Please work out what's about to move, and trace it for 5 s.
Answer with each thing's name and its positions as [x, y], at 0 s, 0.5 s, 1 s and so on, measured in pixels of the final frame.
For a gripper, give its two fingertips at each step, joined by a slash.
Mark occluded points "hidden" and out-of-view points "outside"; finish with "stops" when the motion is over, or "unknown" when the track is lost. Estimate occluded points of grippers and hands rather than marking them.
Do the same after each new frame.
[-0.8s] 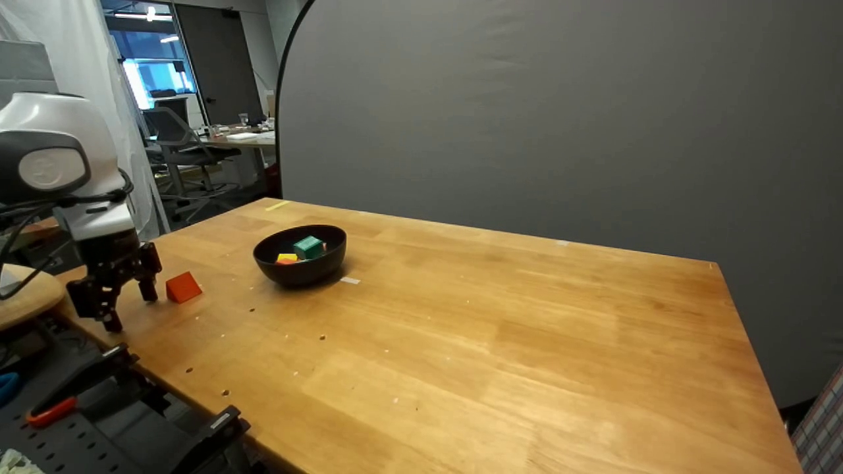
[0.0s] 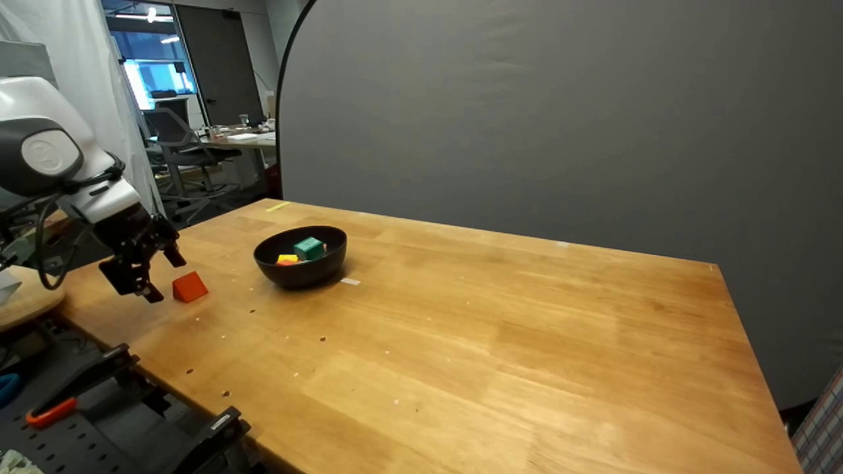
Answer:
red triangular block: [190, 287] [190, 287] [190, 287] [190, 287] [190, 287] [190, 287] [190, 287] [231, 265] [260, 255] [276, 254] [292, 253]
black bowl with blocks: [300, 255] [300, 255] [300, 255] [300, 255] [300, 255] [300, 255] [300, 255] [308, 254] [315, 252] [319, 251] [323, 250]
gripper: [159, 297]/[179, 265] [164, 291]/[184, 259] [190, 279]/[210, 252] [160, 297]/[187, 274] [166, 301]/[195, 276] [171, 301]/[200, 276] [175, 300]/[190, 286] [209, 285]/[219, 271] [304, 231]/[302, 223] [316, 202]/[310, 195] [329, 222]/[315, 215]

